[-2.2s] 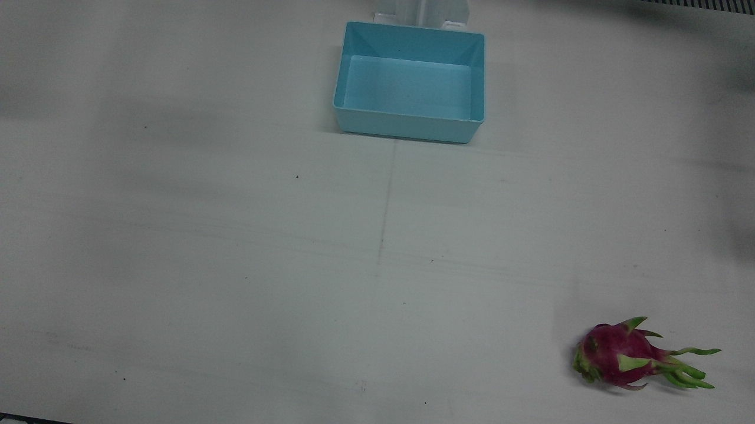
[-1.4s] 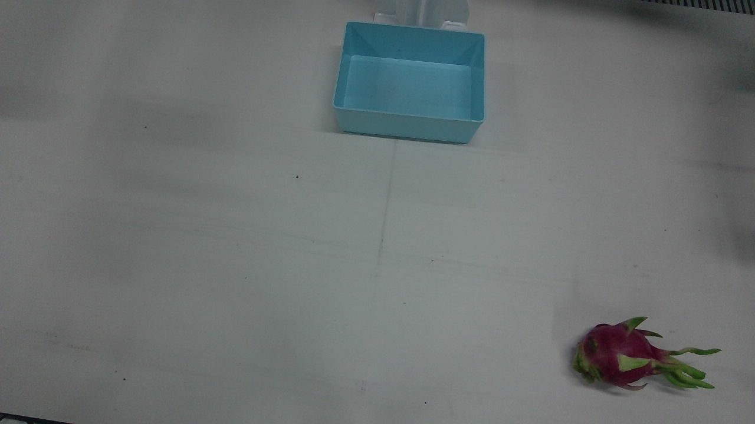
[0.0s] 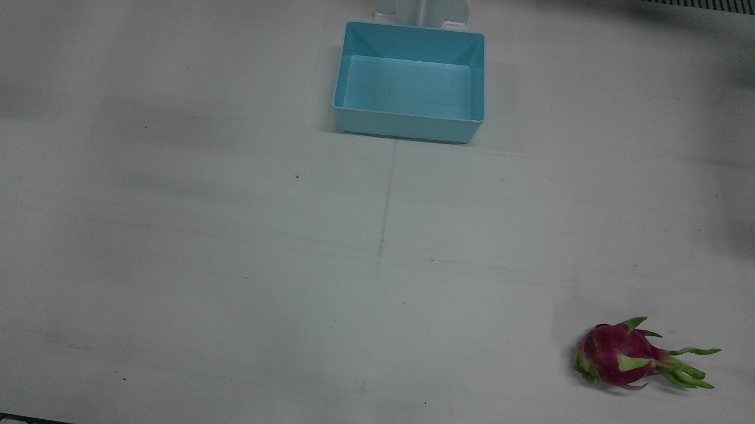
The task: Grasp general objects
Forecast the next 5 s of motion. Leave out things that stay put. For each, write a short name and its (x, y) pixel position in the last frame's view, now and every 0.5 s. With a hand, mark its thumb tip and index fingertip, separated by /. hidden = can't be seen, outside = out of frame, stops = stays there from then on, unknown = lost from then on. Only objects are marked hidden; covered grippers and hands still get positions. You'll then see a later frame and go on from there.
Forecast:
white five-fingered robot hand: outside outside outside outside (645, 258)/(645, 391) (638, 278)/(637, 406) (631, 283)/(628, 408) (623, 286)/(619, 408) (615, 288)/(610, 408) (611, 298)/(611, 414) (607, 310)/(616, 423)

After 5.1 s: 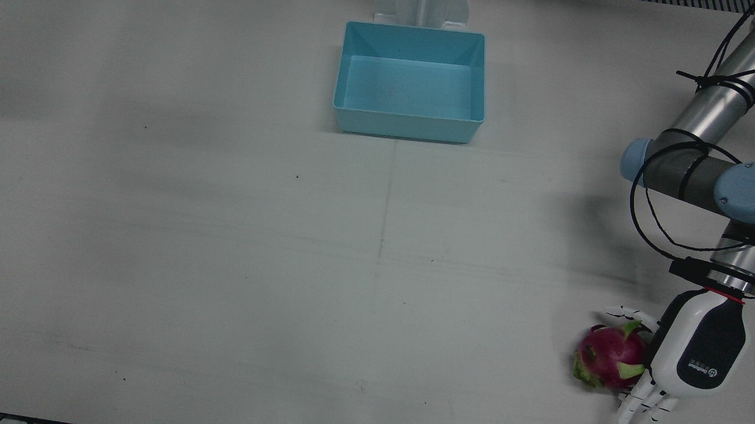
pink dragon fruit: (625, 359) (627, 357) (634, 349) (647, 329) (666, 286) (689, 217) (688, 166) (670, 128) (652, 89) (596, 57) (544, 35)
white five-fingered robot hand: (606, 311)/(617, 423) (601, 318)/(613, 398) (605, 315)/(616, 376) (624, 294)/(630, 364) (649, 250)/(646, 327) (678, 180)/(666, 261) (682, 129)/(659, 208) (668, 93)/(634, 166) (653, 57)/(609, 124) (600, 29)/(555, 87) (550, 11)/(508, 62)

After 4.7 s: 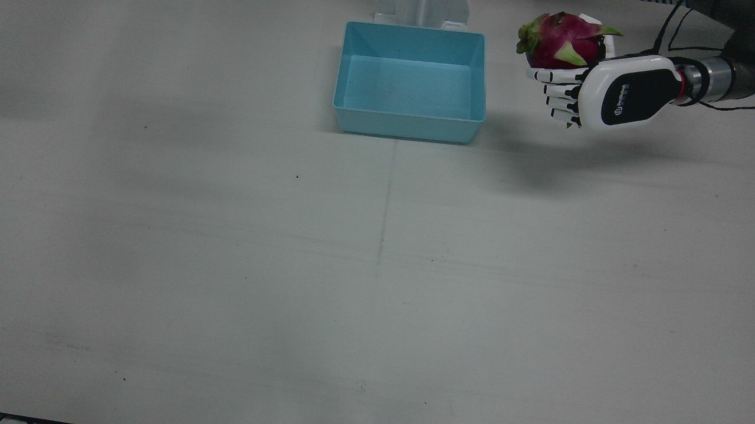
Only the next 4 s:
pink dragon fruit: (567, 45) (528, 28) (492, 17) (458, 11) (425, 5) (416, 8) (400, 63) (393, 71) (388, 72)
white five-fingered robot hand: (573, 19)/(530, 73) (533, 5)/(493, 54) (497, 0)/(458, 41) (463, 0)/(425, 32) (429, 0)/(392, 24) (419, 1)/(383, 24) (378, 14)/(350, 35) (399, 8)/(365, 30) (422, 1)/(382, 25)

